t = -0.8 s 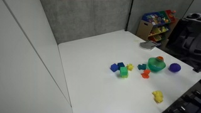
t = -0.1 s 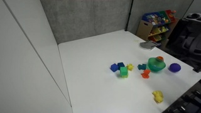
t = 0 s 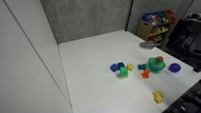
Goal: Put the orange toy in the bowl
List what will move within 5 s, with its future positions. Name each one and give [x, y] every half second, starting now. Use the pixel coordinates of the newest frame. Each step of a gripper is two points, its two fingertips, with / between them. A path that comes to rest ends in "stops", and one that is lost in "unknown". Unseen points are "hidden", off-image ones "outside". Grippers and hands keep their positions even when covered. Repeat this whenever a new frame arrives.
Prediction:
orange toy: [146, 74] [146, 74] [146, 74] [146, 74] [146, 74] [146, 74] [147, 72] [152, 66] [156, 60] [158, 61] [158, 63]
gripper: outside [189, 53]/[187, 59] [170, 58]/[166, 63] [158, 63]/[153, 67] [155, 69]/[149, 73] [150, 70]/[146, 74] [148, 70]/[146, 72] [151, 60]/[149, 61] [161, 51]/[159, 52] [169, 49]/[163, 52] [177, 45]/[169, 48]

